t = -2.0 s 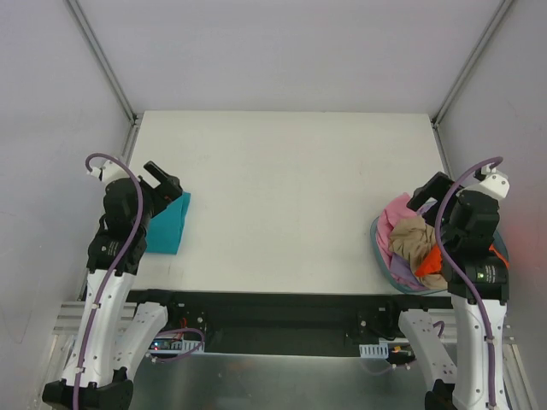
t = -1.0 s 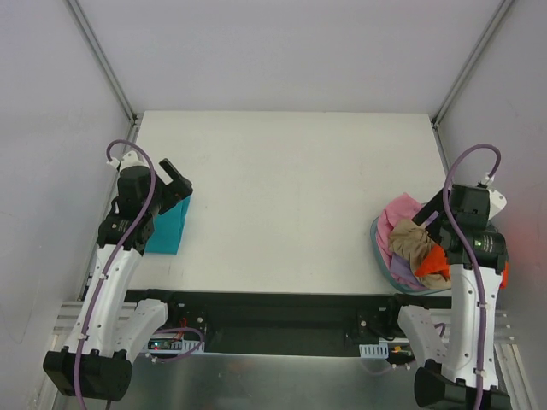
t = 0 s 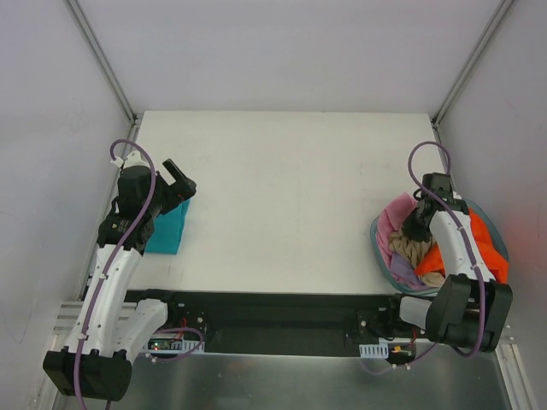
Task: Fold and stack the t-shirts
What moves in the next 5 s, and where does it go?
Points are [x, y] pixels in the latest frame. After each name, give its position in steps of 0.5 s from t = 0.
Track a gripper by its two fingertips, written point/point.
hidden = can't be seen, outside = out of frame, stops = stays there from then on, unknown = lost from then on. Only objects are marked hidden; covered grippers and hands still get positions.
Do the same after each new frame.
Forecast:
tan t-shirt: [430, 253] [430, 249] [440, 216] [433, 160] [370, 125] [313, 134] [295, 162] [286, 175] stops
robot's left gripper: [167, 198]/[193, 182] [166, 198]/[192, 182] [166, 198]/[193, 182] [166, 194]/[192, 178] [165, 189]/[191, 173] [167, 190]/[193, 173] [166, 190]/[192, 174] [181, 187]/[206, 171] [201, 160]/[220, 147] [221, 172]/[227, 167] [224, 169]/[225, 169]
robot's right gripper: [408, 235]/[411, 237] [421, 219]/[421, 219] [459, 158]/[459, 158] [441, 29]/[441, 29] outside outside [337, 112]/[340, 112] [339, 132]/[370, 134] [311, 133]/[337, 133] [329, 148]/[355, 149] [332, 153]/[356, 157]

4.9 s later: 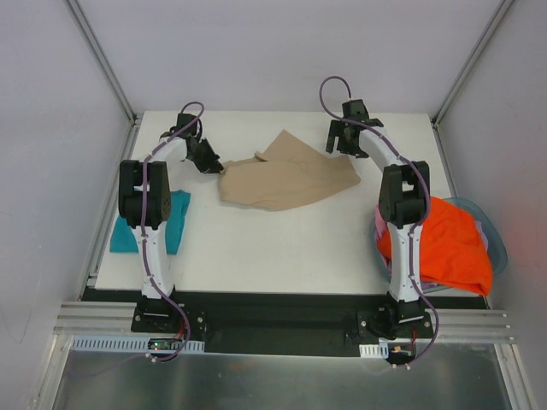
tan t-shirt: [286, 175] [284, 177] [280, 177] [272, 164] [276, 182] [282, 177] [257, 190] [256, 191] [256, 191] [266, 190] [274, 189]
robot's left gripper: [224, 170]/[225, 169] [221, 171]/[222, 170] [216, 162]/[217, 161] [182, 136]/[183, 135] [147, 136]/[149, 136] [197, 73]/[203, 71] [204, 124]/[230, 117] [191, 173]/[218, 161] [192, 194]/[218, 180] [199, 187]/[224, 173] [200, 185]/[225, 172]
robot's right gripper: [332, 152]/[357, 156] [339, 159]/[351, 161] [345, 160]/[345, 160] [388, 112]/[388, 112] [438, 120]/[438, 120] [387, 95]/[387, 95] [358, 124]/[382, 132] [302, 158]/[327, 157] [296, 173]/[319, 175] [328, 164]/[349, 173] [336, 160]/[357, 171]

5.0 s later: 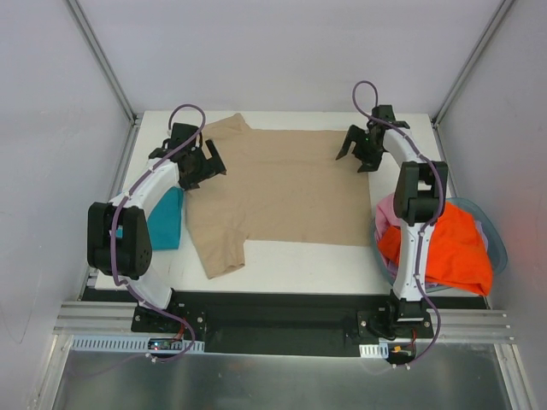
tan t-shirt: [275, 189] [286, 187] [289, 186] [291, 186] [291, 185] [293, 183] [295, 182] [295, 182] [295, 182] [285, 197] [280, 205]
robot's left gripper: [199, 185]/[225, 172] [199, 197]/[224, 184] [203, 225]/[219, 215] [210, 226]/[211, 225] [227, 198]/[228, 197] [261, 192]/[277, 189] [211, 208]/[231, 200] [223, 223]/[233, 219] [230, 222]/[231, 222] [212, 249]/[213, 248] [205, 282]/[223, 272]
robot's right gripper: [339, 159]/[359, 171] [356, 158]/[377, 170] [344, 148]/[369, 156] [349, 188]/[375, 197] [351, 193]/[378, 202] [355, 198]/[382, 205] [355, 198]/[382, 206] [356, 199]/[383, 207] [356, 200]/[384, 208] [350, 202]/[378, 208] [345, 206]/[373, 210]

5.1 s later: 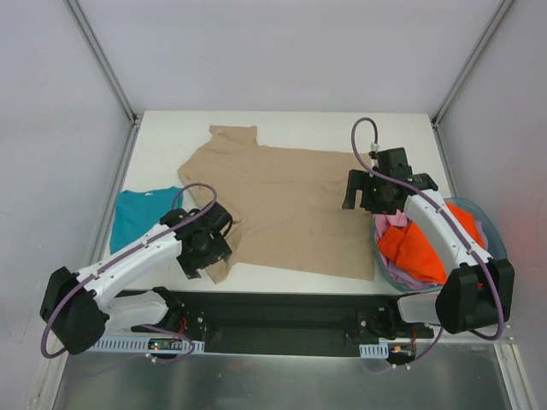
tan t-shirt: [279, 205] [279, 205] [279, 205] [279, 205] [278, 205] [277, 206] [277, 206] [277, 206] [282, 200] [287, 196] [289, 195]
robot's left gripper: [198, 274]/[222, 260] [183, 243]/[199, 230] [190, 247]/[201, 239] [195, 243]/[196, 242] [179, 238]/[180, 238] [172, 265]/[172, 264] [184, 274]/[185, 273] [186, 272]/[187, 272] [191, 261]/[191, 260] [195, 255]/[196, 254] [186, 270]/[204, 244]
robot's right gripper: [344, 207]/[372, 211] [340, 209]/[368, 211] [346, 208]/[375, 209] [347, 208]/[376, 210] [345, 207]/[374, 208] [342, 212]/[371, 214] [334, 218]/[363, 218] [302, 189]/[328, 190] [314, 174]/[337, 180] [332, 161]/[353, 172] [327, 165]/[350, 172]

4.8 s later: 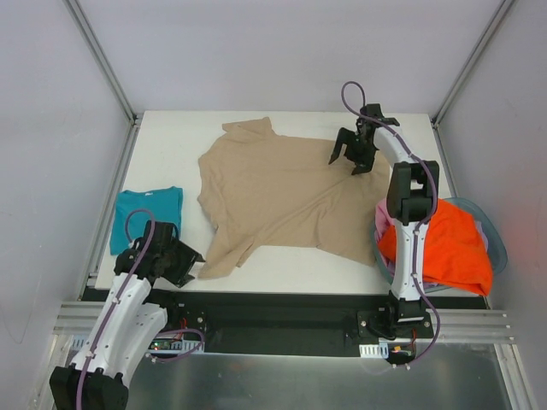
tan t-shirt: [289, 195] [288, 195] [287, 196] [285, 190] [284, 187] [284, 186] [284, 186] [284, 187] [283, 189] [278, 195] [278, 195]
robot's left gripper: [193, 275]/[203, 261] [196, 221]/[217, 198] [213, 202]/[234, 185] [208, 184]/[228, 167] [207, 180]/[227, 164] [188, 233]/[209, 213] [183, 253]/[198, 237] [189, 247]/[190, 246] [184, 254]/[185, 254] [177, 261]/[177, 260] [177, 259]/[178, 258]
robot's right gripper: [331, 163]/[352, 173] [329, 168]/[353, 172] [328, 198]/[354, 201] [326, 198]/[351, 201] [325, 182]/[350, 183] [324, 211]/[350, 210] [324, 217]/[351, 216] [325, 218]/[352, 217] [327, 218]/[354, 217] [323, 248]/[351, 243] [337, 272]/[363, 267]

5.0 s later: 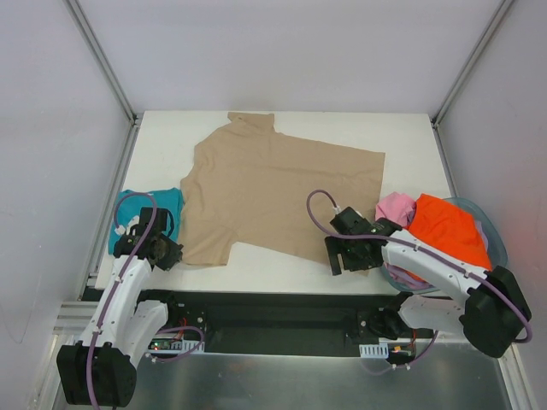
tan t-shirt: [278, 195] [278, 195] [278, 195] [277, 199] [277, 196] [279, 189] [281, 183] [284, 181] [285, 181] [285, 181] [282, 186]
robot's left gripper: [177, 259]/[178, 258] [178, 258]/[179, 258] [179, 256]/[179, 255] [177, 259]/[177, 259] [179, 249]/[180, 248] [195, 194]/[195, 193] [210, 152]/[210, 151] [223, 140]/[224, 139] [217, 151]/[237, 134] [213, 179]/[234, 162] [205, 202]/[225, 184]
robot's right gripper: [336, 273]/[363, 268] [341, 269]/[359, 267] [346, 269]/[353, 269] [348, 272]/[349, 272] [347, 271]/[348, 270] [354, 245]/[354, 245] [356, 225]/[357, 225] [357, 216]/[358, 217] [347, 210]/[371, 211] [319, 214]/[346, 212] [318, 234]/[344, 232]

